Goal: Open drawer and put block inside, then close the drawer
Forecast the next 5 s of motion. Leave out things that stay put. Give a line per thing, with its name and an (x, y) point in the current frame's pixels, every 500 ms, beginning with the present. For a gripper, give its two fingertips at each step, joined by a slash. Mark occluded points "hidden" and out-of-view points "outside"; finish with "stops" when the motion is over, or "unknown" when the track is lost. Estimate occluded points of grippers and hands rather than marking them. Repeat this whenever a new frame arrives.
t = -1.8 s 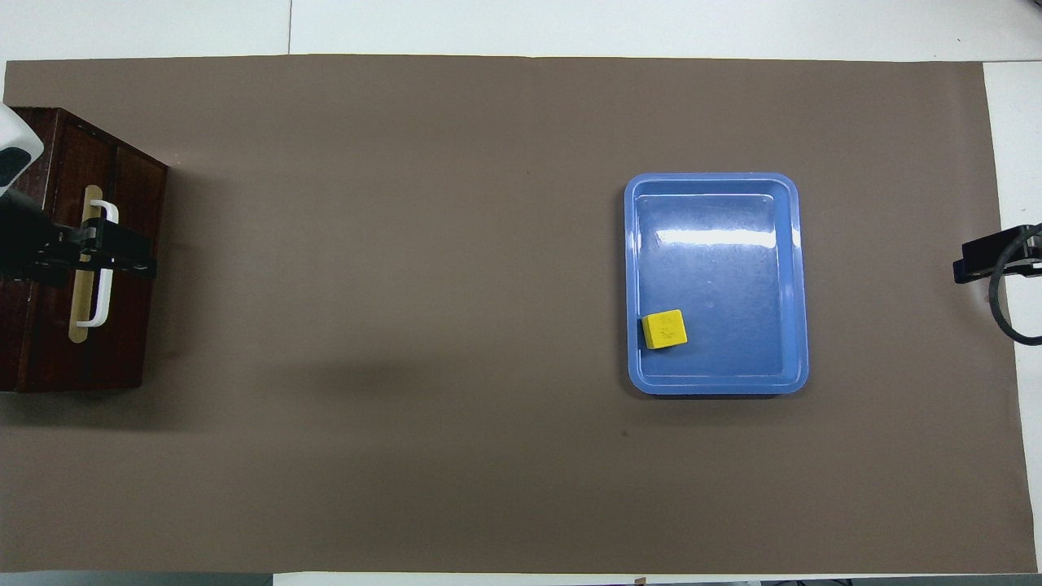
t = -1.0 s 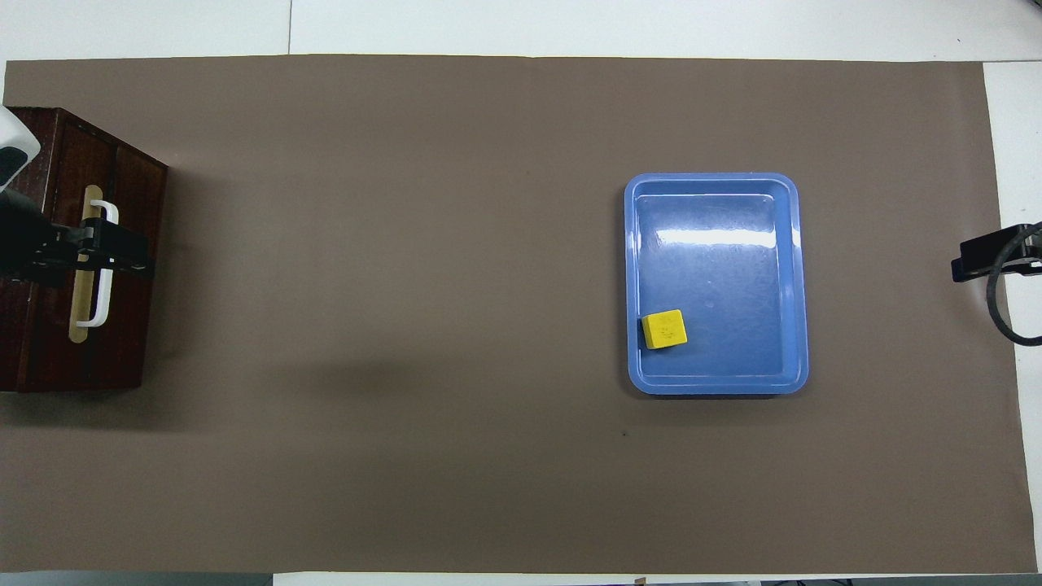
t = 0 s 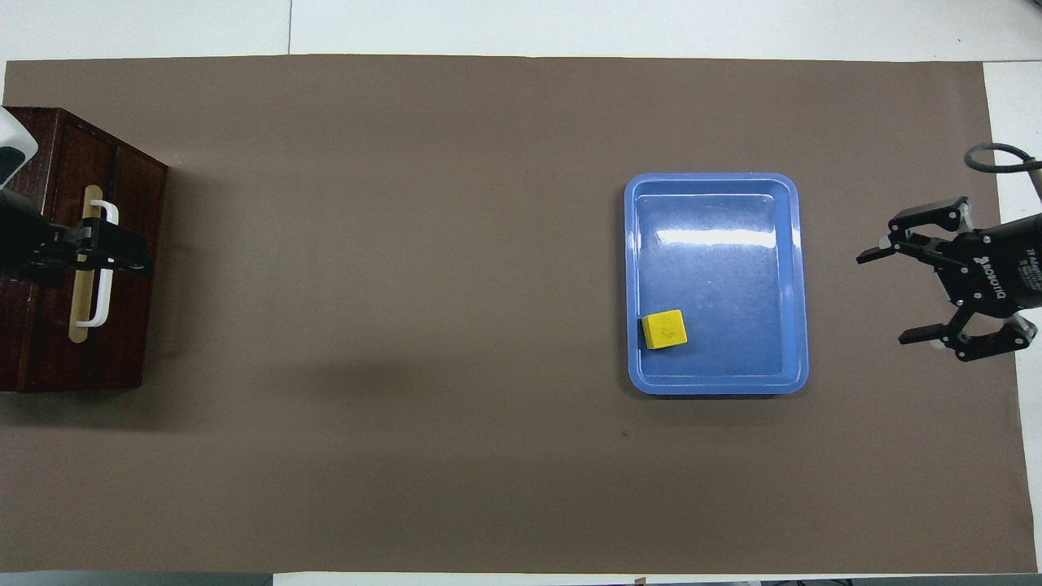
yellow block: (664, 329) (664, 329) (664, 329) (664, 329) (664, 329) (664, 329) (664, 329) (664, 329) (664, 328) (664, 314) (679, 273)
robot's left gripper: (140, 265)/(53, 274) (137, 265)/(50, 274) (137, 265)/(50, 274) (137, 265)/(50, 274) (137, 265)/(50, 274) (137, 265)/(50, 274) (137, 265)/(50, 274) (138, 265)/(51, 275) (131, 237)/(36, 238) (146, 203)/(56, 191) (152, 216)/(71, 203)
robot's right gripper: (905, 333)/(863, 260) (805, 333)/(786, 264) (735, 329)/(725, 267) (698, 328)/(691, 269) (683, 344)/(671, 286) (677, 348)/(663, 290) (677, 349)/(662, 293) (677, 353)/(662, 297) (675, 350)/(662, 300) (670, 333)/(662, 300) (685, 284)/(676, 246)

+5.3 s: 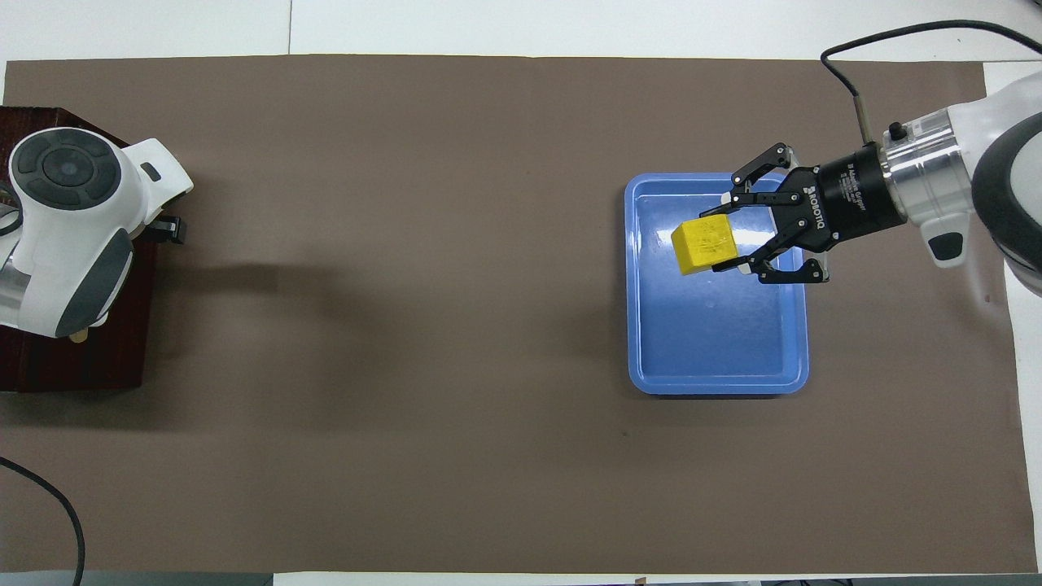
yellow block: (703, 244) (705, 240) (705, 241) (705, 241) (689, 233) (571, 232) (485, 242) (447, 250) (446, 254) stops
wooden drawer with white handle: (39, 257) (39, 257) (53, 257) (98, 257) (114, 257) stops
robot's left gripper: (152, 231)/(73, 219) (157, 239)/(79, 227) (181, 250)/(106, 237) (259, 260)/(189, 244) (267, 257)/(195, 242) (311, 215)/(234, 238) (399, 225)/(362, 297) (397, 220)/(386, 301) (428, 230)/(421, 310) (428, 236)/(425, 289) (428, 237)/(426, 285)
robot's right gripper: (713, 265)/(701, 220) (716, 261)/(704, 215) (716, 263)/(703, 217) (716, 263)/(703, 217) (709, 260)/(697, 214) (574, 259)/(566, 213) (477, 262)/(474, 215) (451, 277)/(448, 230) stops

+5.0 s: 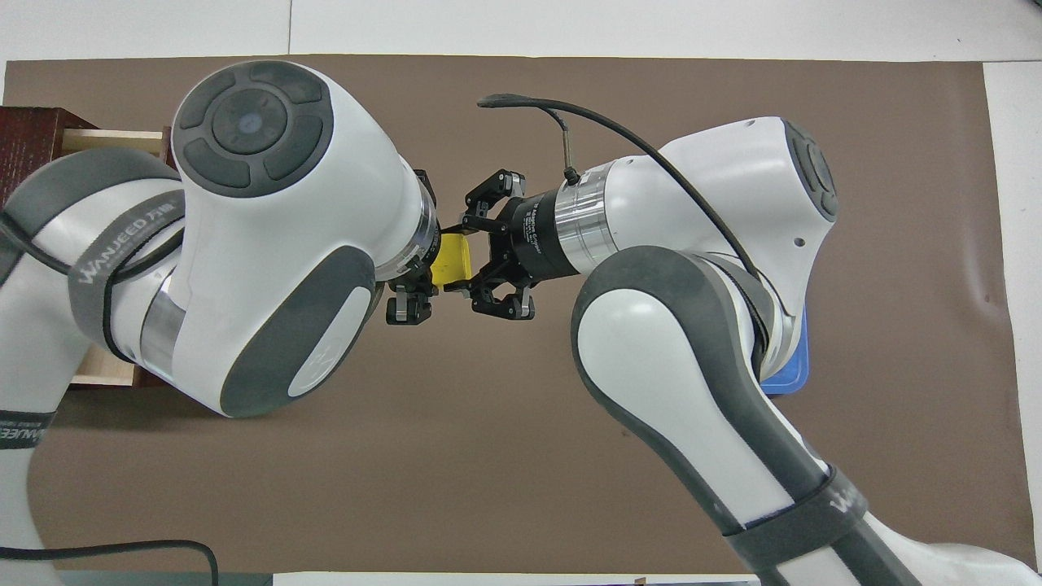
yellow block: (446, 259) (443, 260) (354, 240) (198, 213) (102, 212) (114, 236) (126, 250) (127, 256) (125, 256) hidden hidden
robot's left gripper: (428, 237)/(426, 285) (431, 238)/(429, 287) (371, 223)/(358, 270) (166, 176)/(148, 222) (85, 187)/(76, 230) (102, 217)/(96, 257) (116, 231)/(110, 272) (109, 196)/(101, 267) (205, 205)/(195, 274) (176, 221)/(164, 288) (158, 221)/(145, 288)
robot's right gripper: (451, 283)/(448, 236) (469, 283)/(471, 201) (674, 205)/(678, 123) (860, 236)/(812, 168) (1000, 240)/(913, 225) outside/(954, 307) (1030, 281)/(939, 282) (1036, 282)/(943, 283) (1031, 263)/(939, 265) stops

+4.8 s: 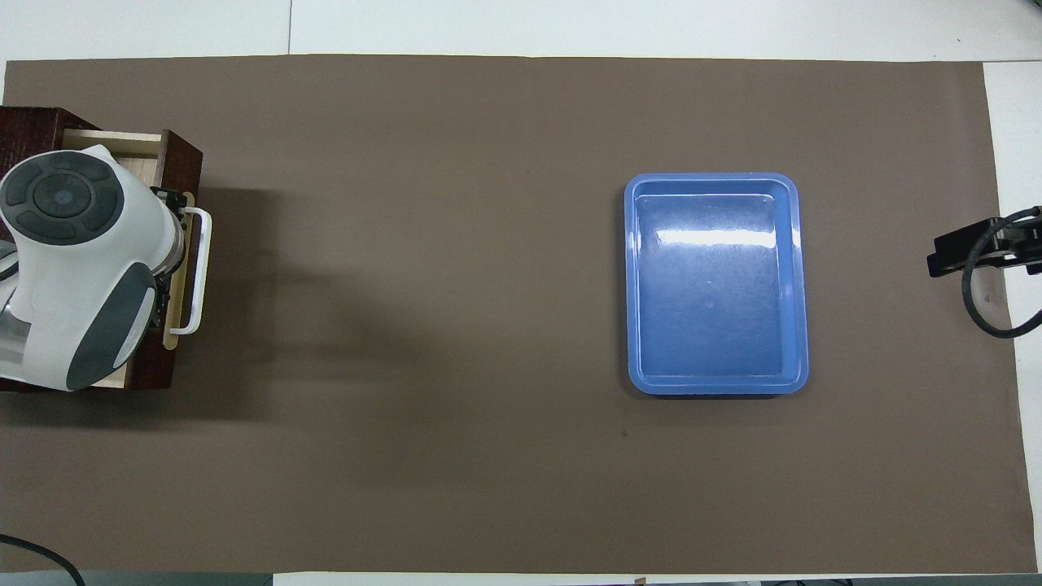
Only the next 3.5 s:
wooden drawer with white handle: (109, 259) (65, 257) (43, 257) stops
robot's left gripper: (171, 225)/(156, 292) (105, 215)/(96, 283) (76, 215)/(62, 282) (73, 217)/(56, 283) (101, 195)/(69, 265) (100, 221)/(18, 273) (81, 284)/outside (141, 292)/(48, 294)

